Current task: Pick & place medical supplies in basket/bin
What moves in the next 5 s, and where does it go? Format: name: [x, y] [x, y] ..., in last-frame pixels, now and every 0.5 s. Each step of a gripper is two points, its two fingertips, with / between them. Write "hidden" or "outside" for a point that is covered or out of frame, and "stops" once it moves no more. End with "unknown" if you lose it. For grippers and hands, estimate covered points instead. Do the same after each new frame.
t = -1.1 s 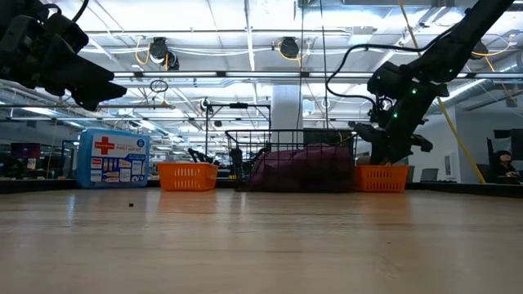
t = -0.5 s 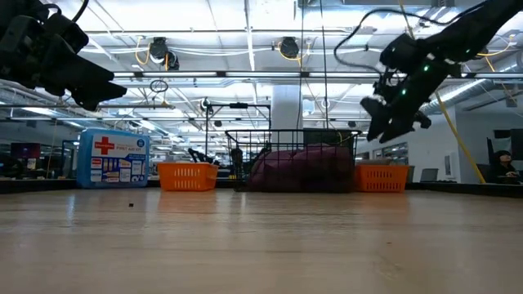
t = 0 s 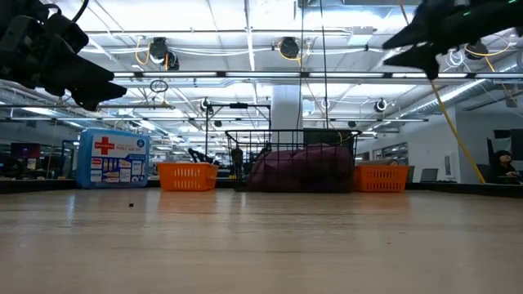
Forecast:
robot's right gripper: [379, 55]/[382, 68] [404, 51]/[402, 66] [396, 66]/[392, 78] [395, 99]/[394, 105] stops

